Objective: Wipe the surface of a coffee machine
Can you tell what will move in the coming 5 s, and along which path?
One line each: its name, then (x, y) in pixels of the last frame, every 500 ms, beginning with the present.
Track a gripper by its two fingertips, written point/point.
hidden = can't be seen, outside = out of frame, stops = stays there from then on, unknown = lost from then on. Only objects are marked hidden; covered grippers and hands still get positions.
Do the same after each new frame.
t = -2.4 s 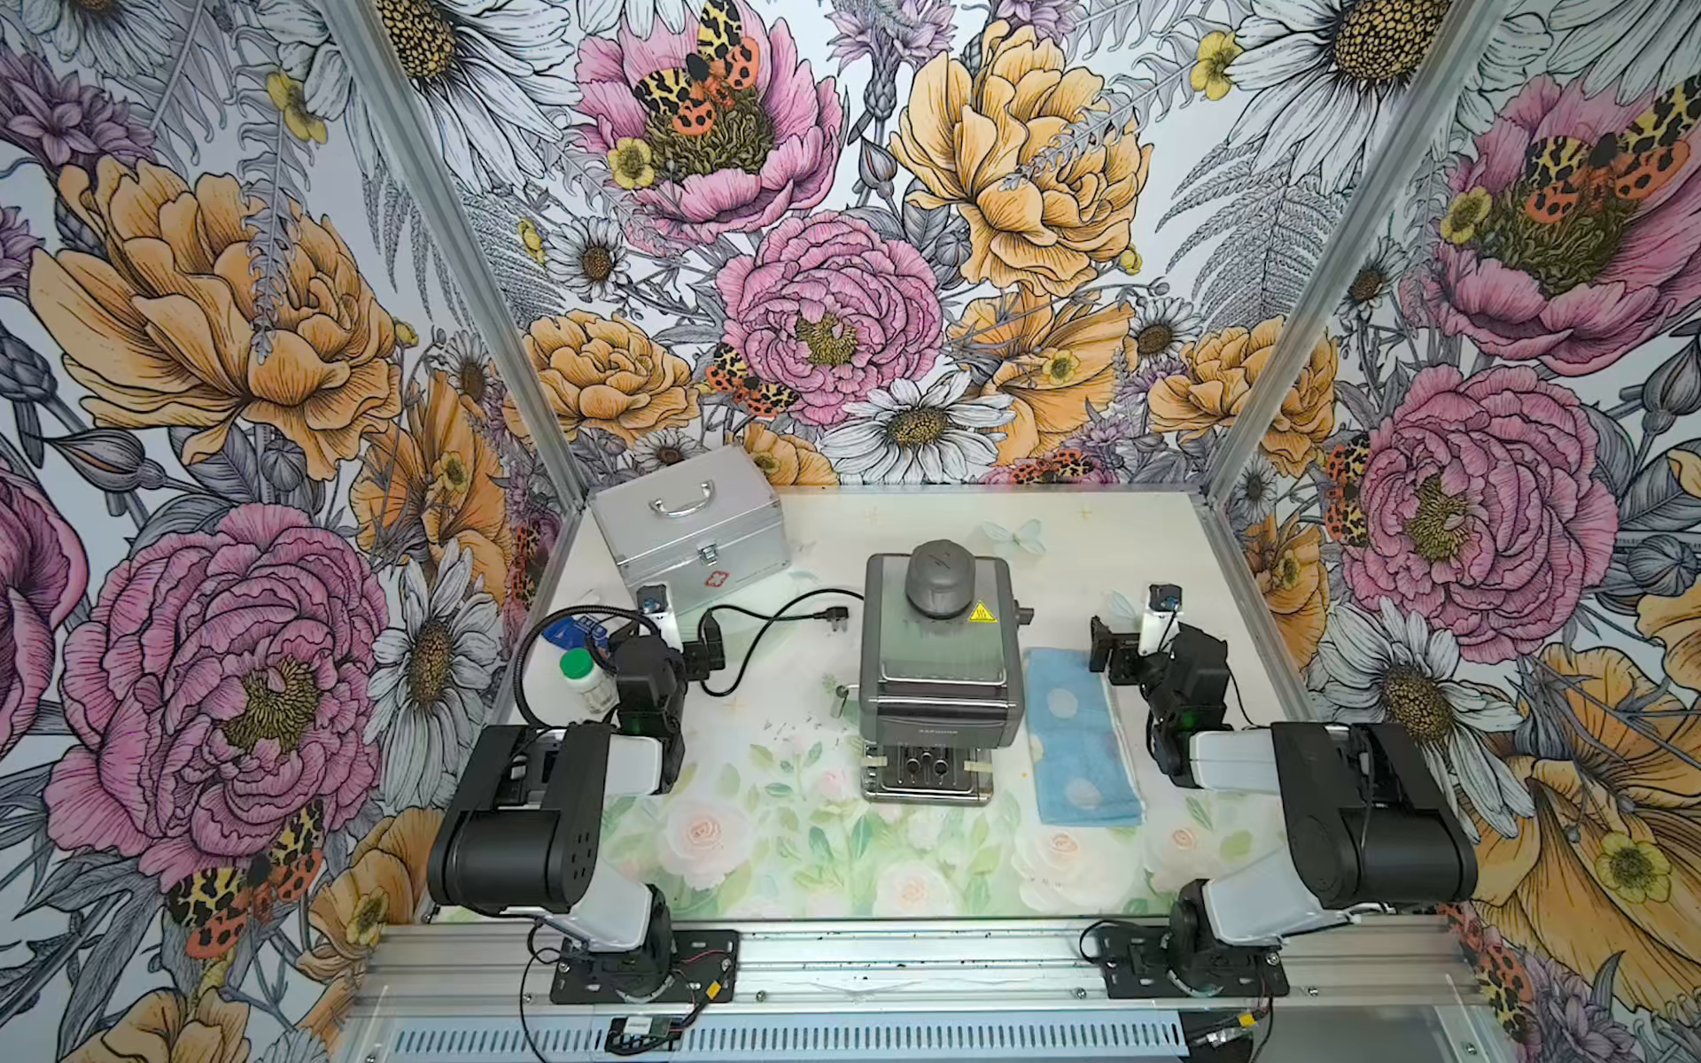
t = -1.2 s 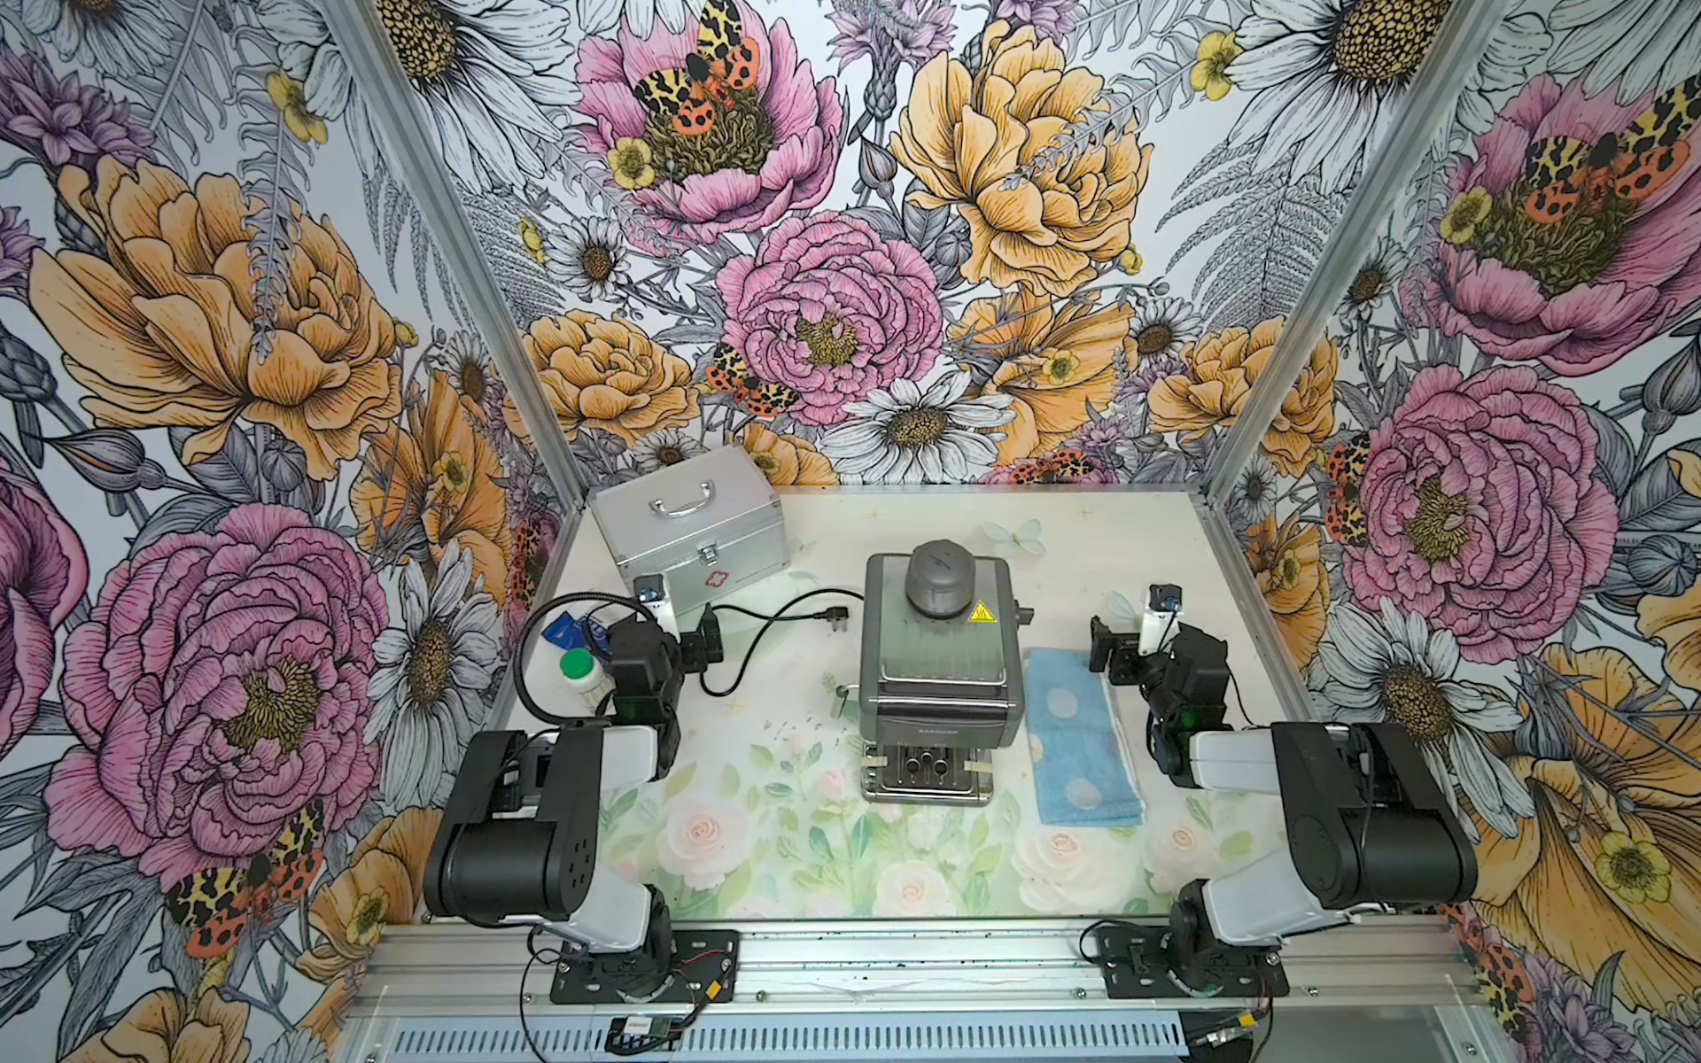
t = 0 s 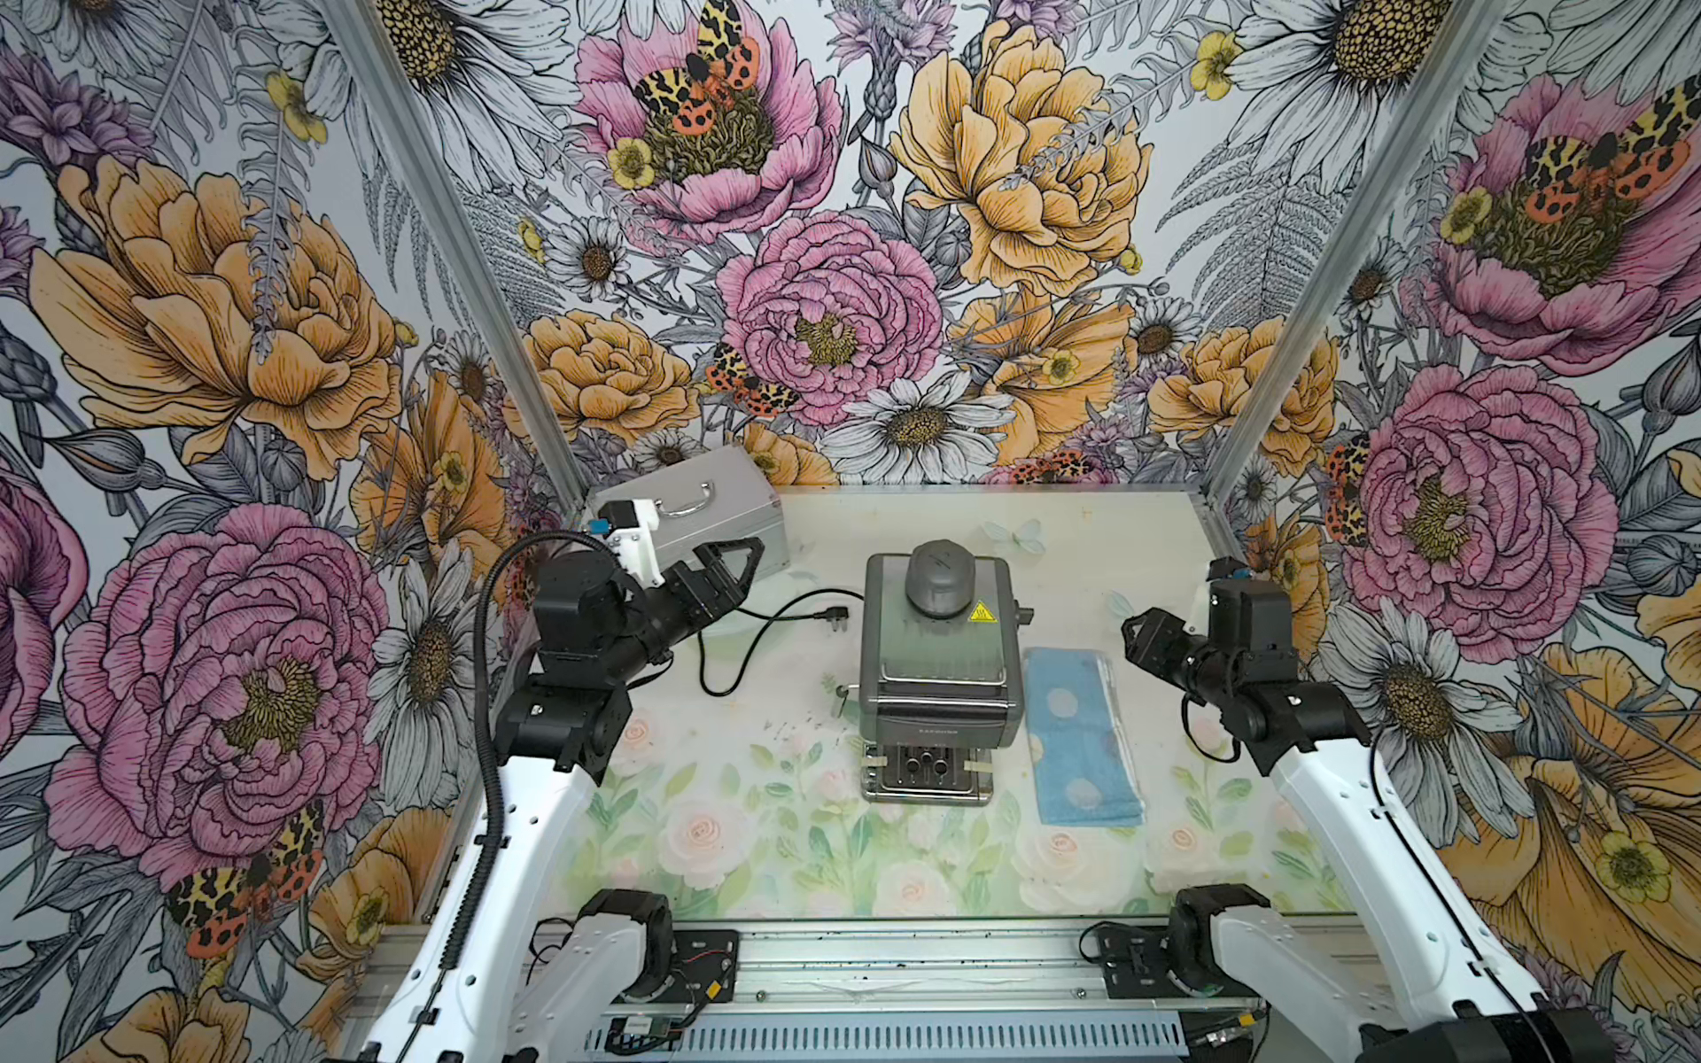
blue patterned cloth: (1079, 736) (1079, 736) (1079, 736) (1079, 736) (1079, 736) (1079, 736) (1076, 733) (1064, 706) (1071, 657) (1065, 596) (1007, 592)
robot's left gripper: (720, 570)/(760, 544) (830, 603)/(881, 597) (775, 590)/(829, 576) (766, 595)/(817, 577) (769, 599)/(819, 580) (766, 600)/(817, 581) (762, 605)/(811, 585) (772, 609)/(822, 590) (790, 612)/(840, 597) (831, 620)/(874, 616) (836, 625)/(879, 618)
robot's right gripper: (1126, 624)/(1159, 641) (1052, 714)/(1086, 720) (1034, 736)/(1068, 739) (1047, 731)/(1062, 733) (1041, 729)/(1068, 732) (1031, 732)/(1070, 736) (1053, 730)/(1059, 731) (1054, 693)/(1057, 693) (1079, 657)/(1082, 658) (1076, 589)/(1079, 589) (1004, 580)/(1007, 580)

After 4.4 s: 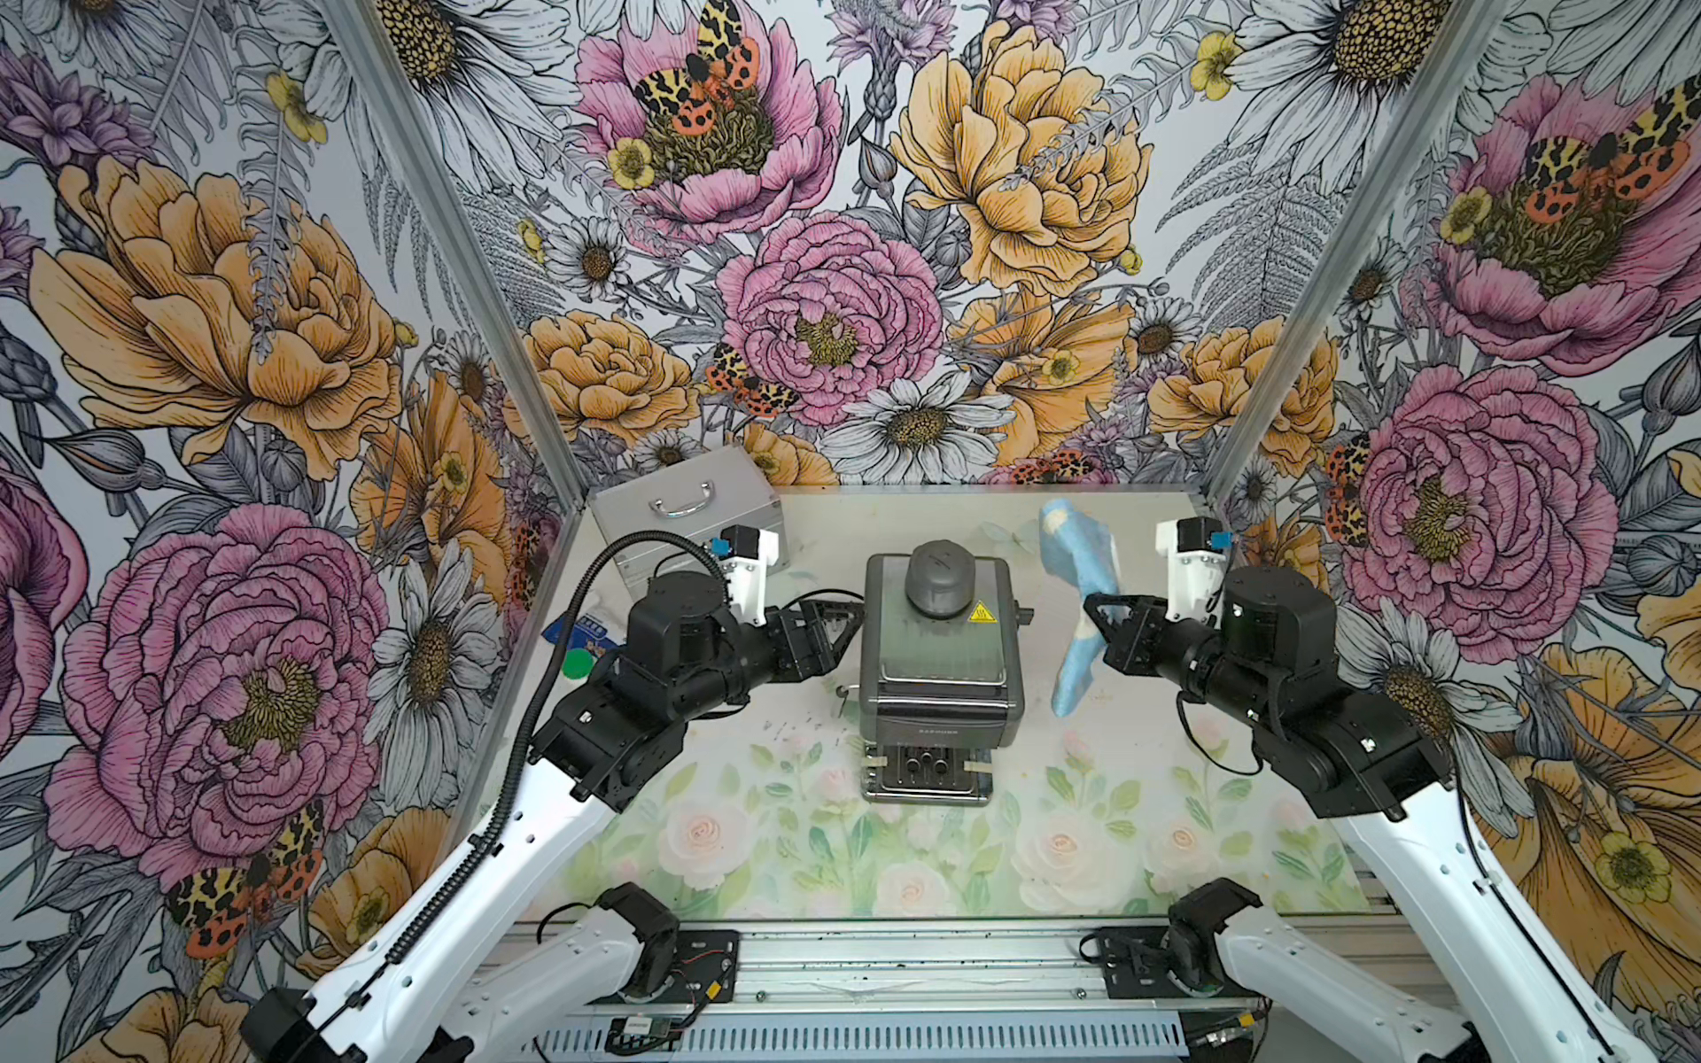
blue patterned cloth: (1079, 598) (1007, 587) (1007, 609) (1018, 627) (1029, 635) (1027, 633) (1025, 631) (1003, 623) (943, 603) (966, 603) (982, 594)
robot's right gripper: (1087, 601)/(1090, 602) (1013, 580)/(1015, 580) (997, 611)/(999, 611) (1012, 639)/(1014, 639) (1021, 632)/(1023, 632) (981, 594)/(984, 594) (1005, 644)/(1007, 644) (982, 598)/(984, 598) (890, 606)/(893, 606) (939, 617)/(941, 616) (979, 608)/(981, 608)

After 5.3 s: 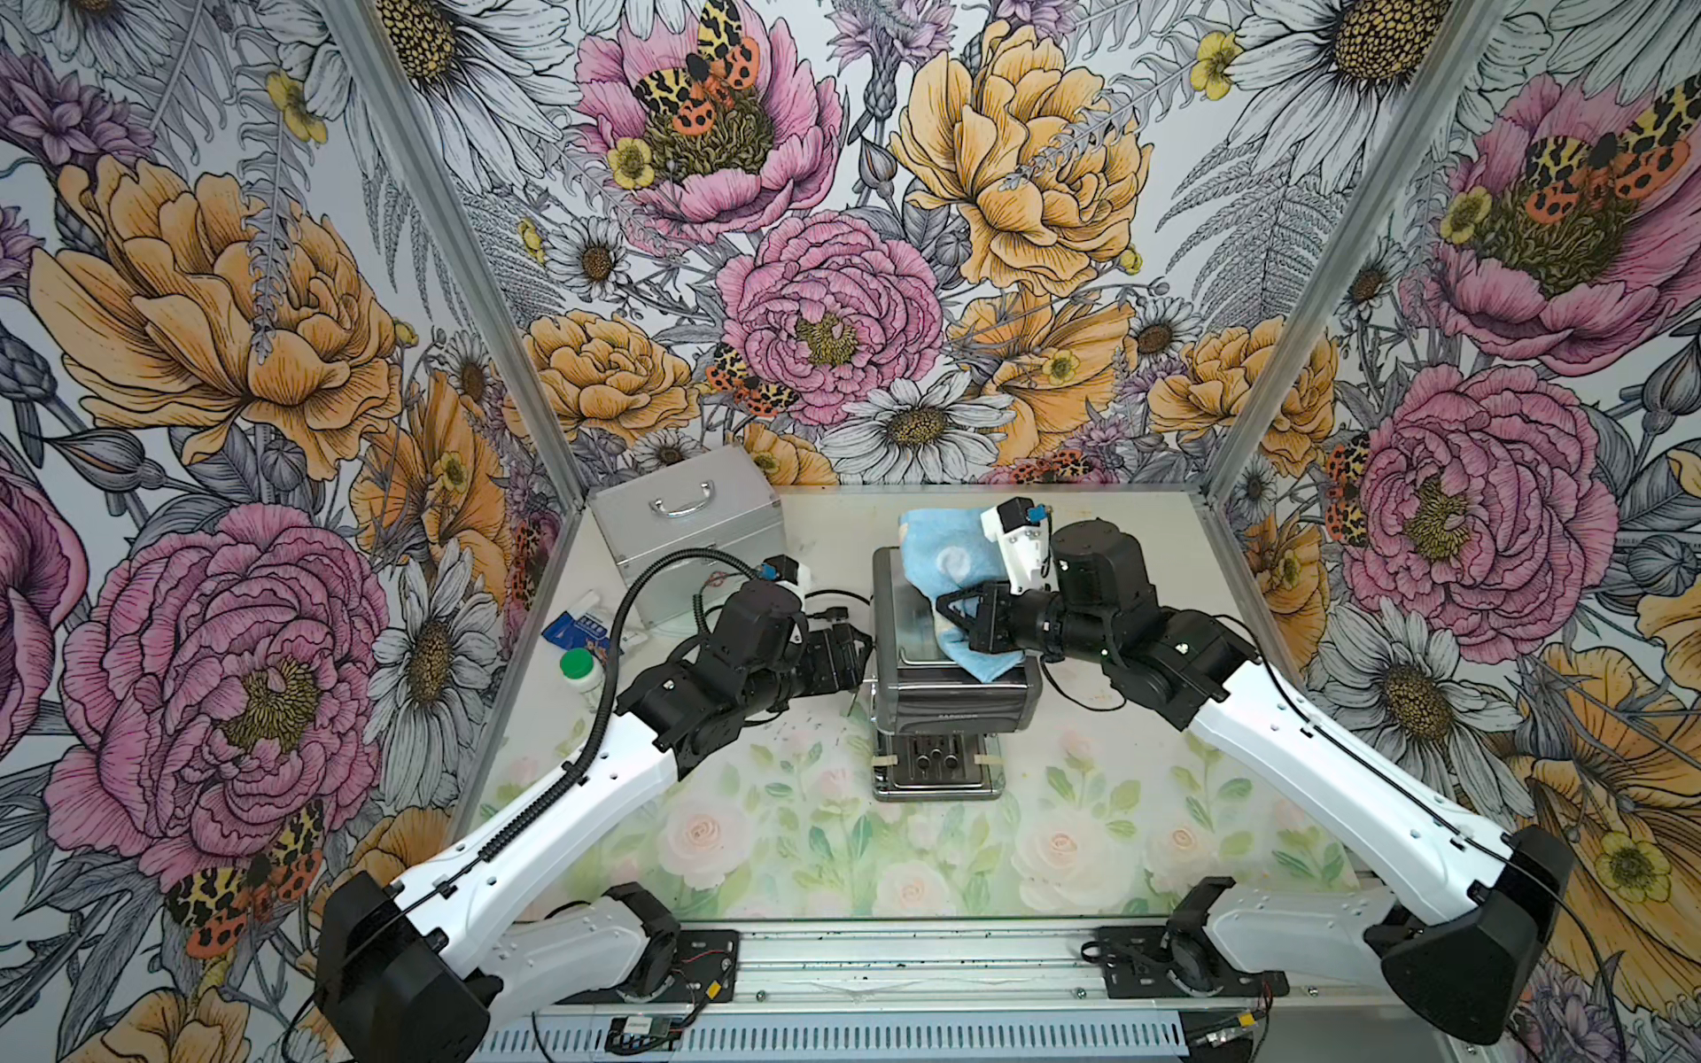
blue patterned cloth: (960, 587) (947, 599) (941, 589) (936, 565) (950, 576) (958, 583) (1015, 603) (1011, 582) (1023, 621) (1034, 683) (1024, 700)
robot's left gripper: (820, 651)/(871, 643) (819, 618)/(872, 610) (852, 623)/(902, 617) (855, 628)/(900, 619) (865, 647)/(911, 635) (862, 657)/(909, 646) (860, 654)/(906, 645) stops
robot's right gripper: (942, 601)/(945, 601) (920, 615)/(923, 615) (946, 534)/(949, 534) (906, 530)/(909, 530) (923, 546)/(926, 546) (928, 552)/(931, 551) (995, 594)/(998, 593) (995, 558)/(998, 558) (1023, 608)/(1026, 608) (1020, 680)/(1022, 681) (1013, 662)/(1015, 662)

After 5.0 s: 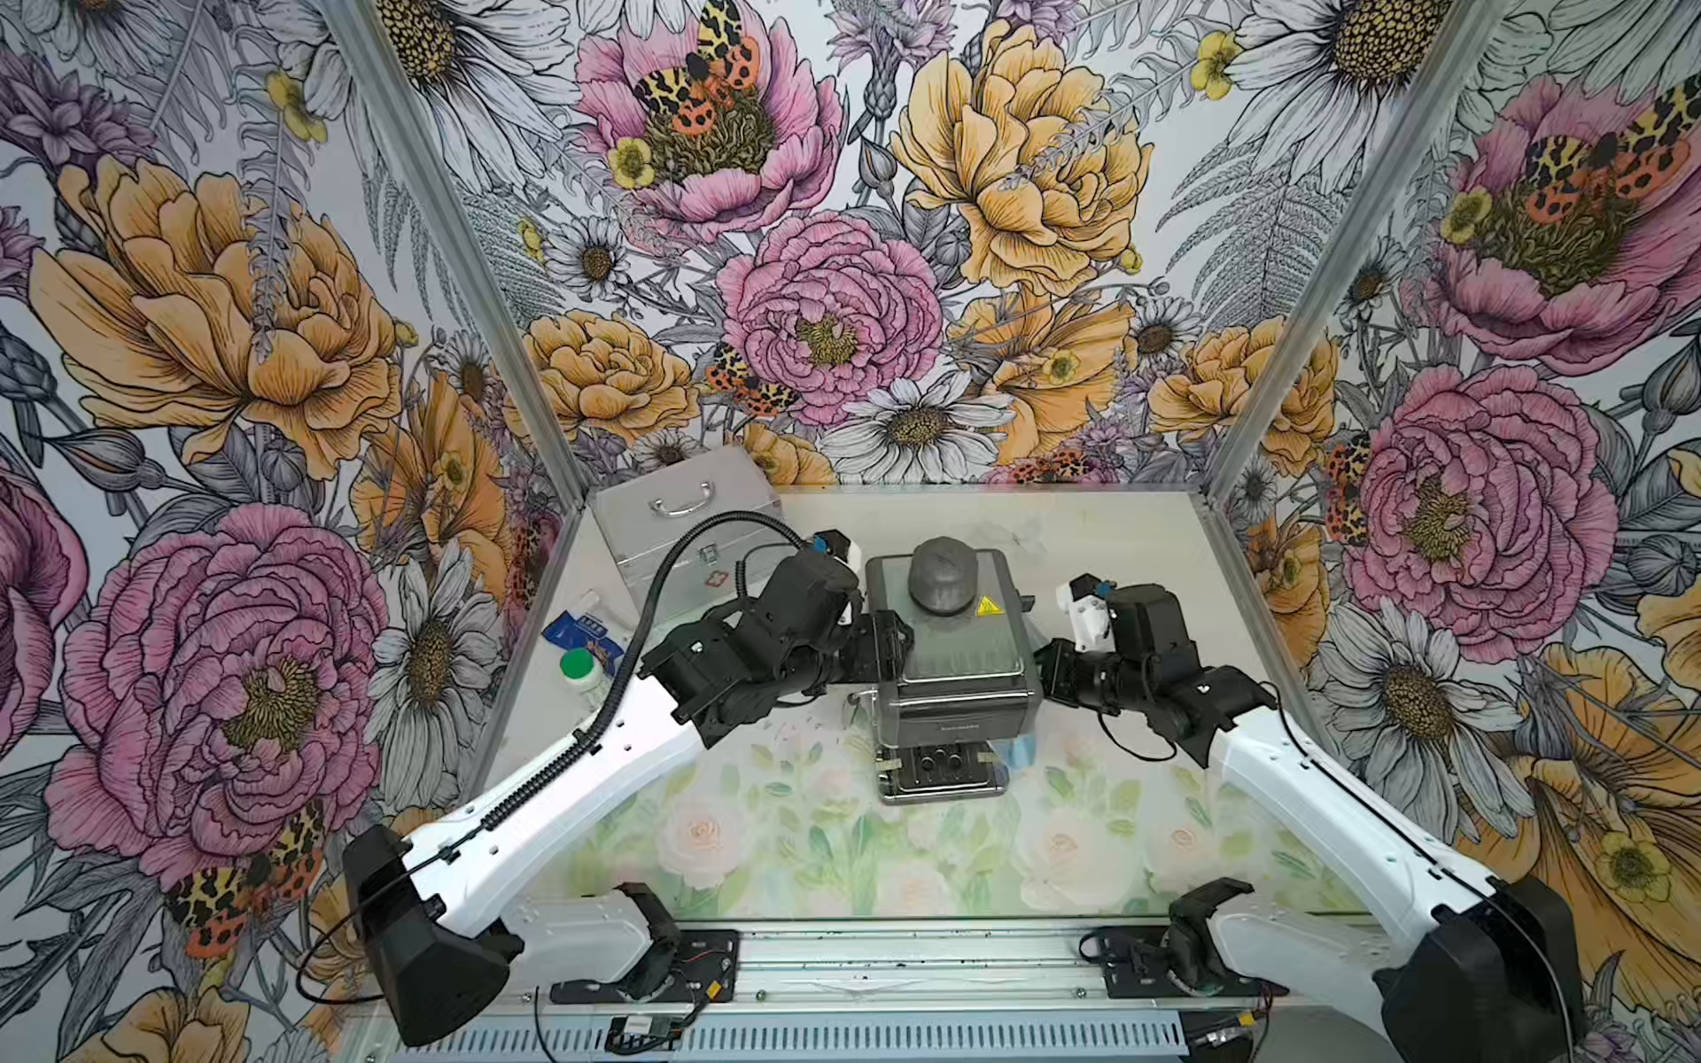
blue patterned cloth: (1023, 702) (1031, 675) hidden hidden (1023, 784) (1033, 798) (1049, 817) (1054, 815) (1011, 786) (920, 784) (901, 769)
robot's left gripper: (860, 642)/(911, 640) (859, 641)/(910, 638) (856, 639)/(907, 636) (858, 636)/(909, 633) (858, 633)/(909, 630) (848, 632)/(900, 629) (808, 698)/(858, 703) (862, 764)/(911, 781) (887, 721)/(943, 733) (886, 706)/(940, 709) (885, 707)/(907, 707)
robot's right gripper: (1013, 667)/(1015, 668) (1015, 634)/(1017, 635) (1001, 605)/(1002, 606) (998, 650)/(999, 651) (993, 733)/(994, 734) (1011, 734)/(1012, 734) (1040, 765)/(1042, 765) (1076, 795)/(1076, 795) (1010, 777)/(1010, 775) (910, 761)/(911, 759) (885, 739)/(886, 736)

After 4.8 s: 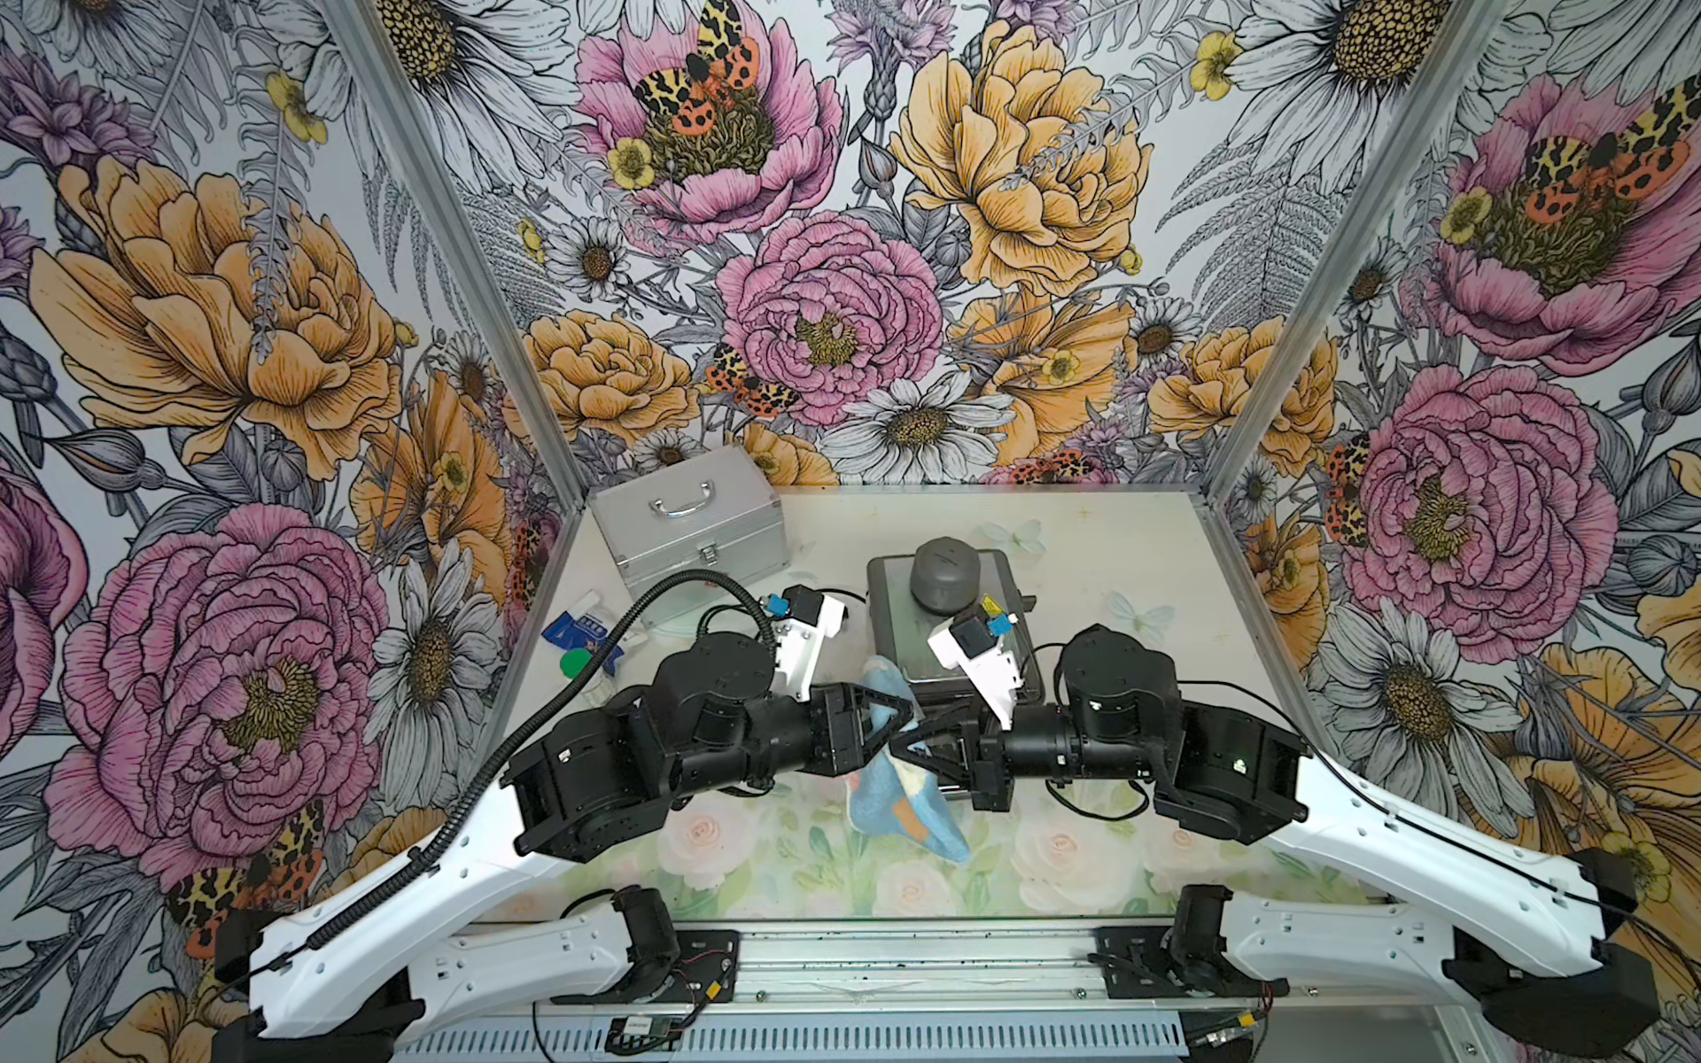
blue patterned cloth: (904, 773) (885, 752) (850, 720) (837, 694) (843, 663) (849, 627) (854, 642) (857, 670) (858, 633) (864, 628) (866, 678)
robot's left gripper: (888, 709)/(911, 710) (899, 700)/(901, 700) (840, 661)/(842, 660) (829, 619)/(832, 618) (862, 598)/(865, 598) (869, 561)/(872, 562) (888, 611)/(890, 611) (902, 645)/(905, 645) (896, 583)/(899, 583) (903, 583)/(905, 583) (895, 642)/(898, 642)
robot's right gripper: (893, 743)/(894, 740) (883, 733)/(885, 730) (892, 701)/(910, 681) (943, 590)/(981, 574) (990, 611)/(1029, 601) stops

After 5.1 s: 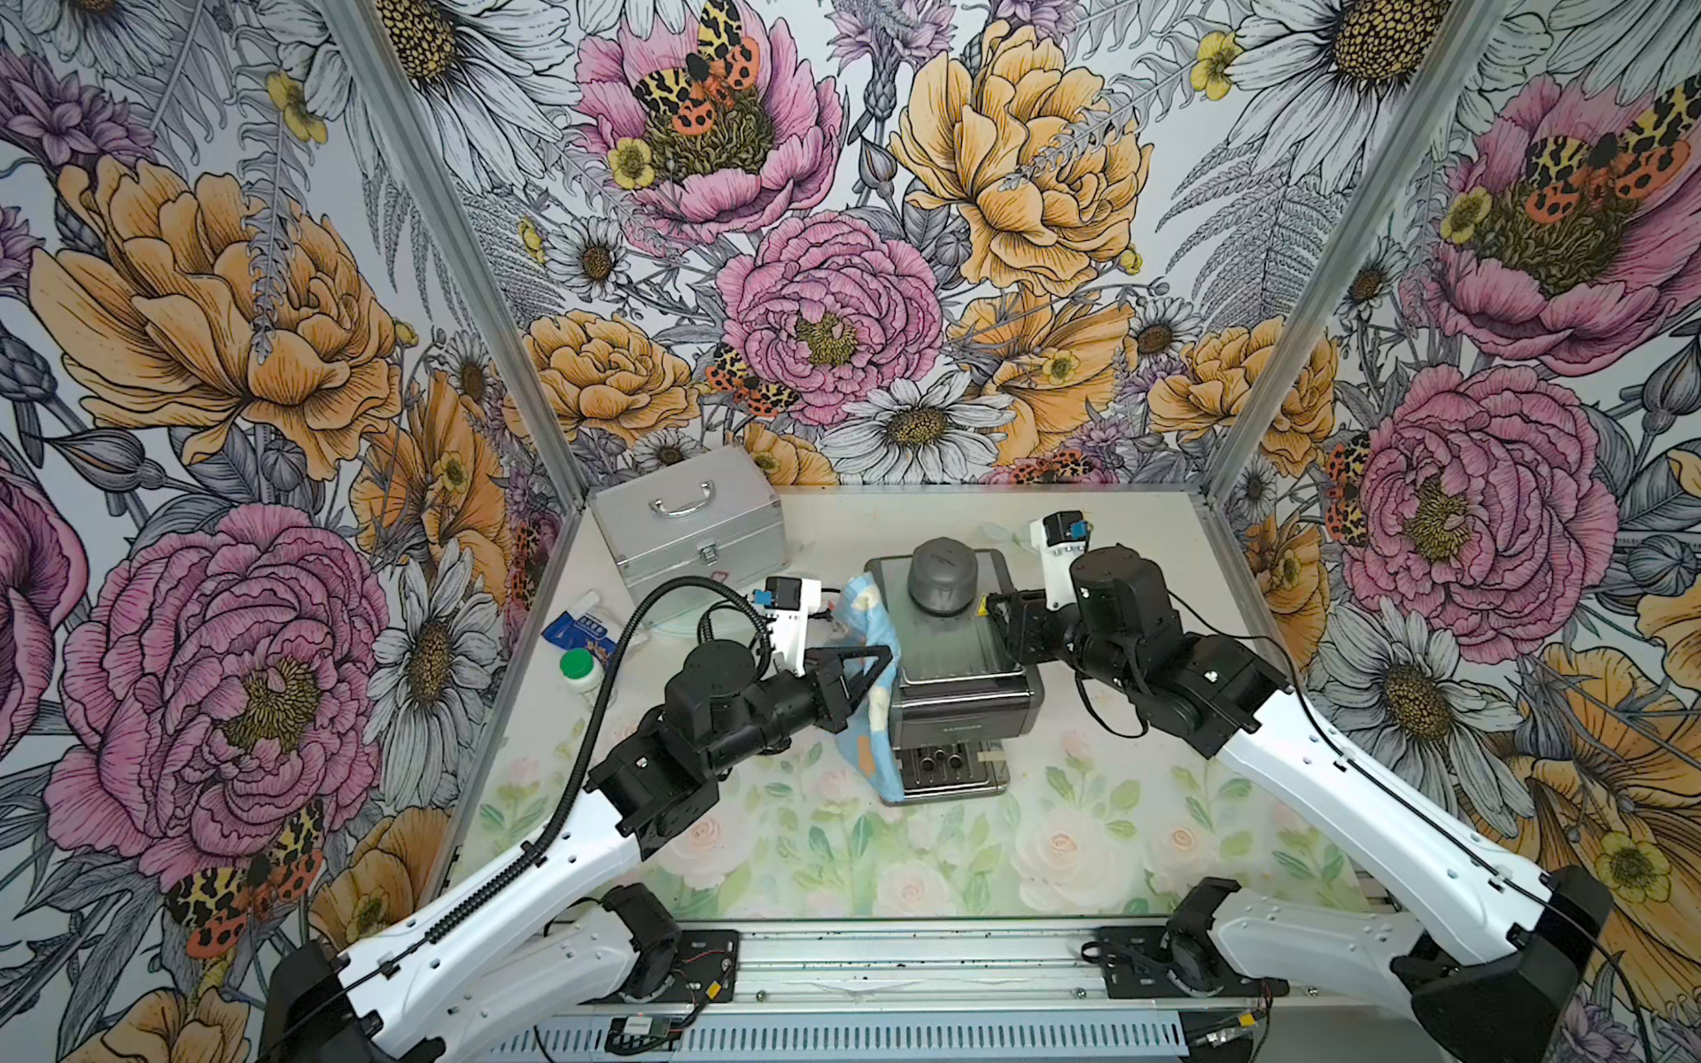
blue patterned cloth: (866, 691) (850, 664) (848, 699) (841, 676) (835, 660) (822, 670) (806, 677) (811, 670) (806, 657) (809, 679) (816, 699)
robot's left gripper: (887, 653)/(889, 654) (862, 618)/(864, 618) (861, 634)/(864, 633) (869, 588)/(872, 587) (861, 604)/(863, 604) (855, 652)/(858, 652) (797, 614)/(799, 614) (847, 621)/(849, 621) (817, 604)/(819, 604) (792, 606)/(794, 606) (837, 649)/(839, 649)

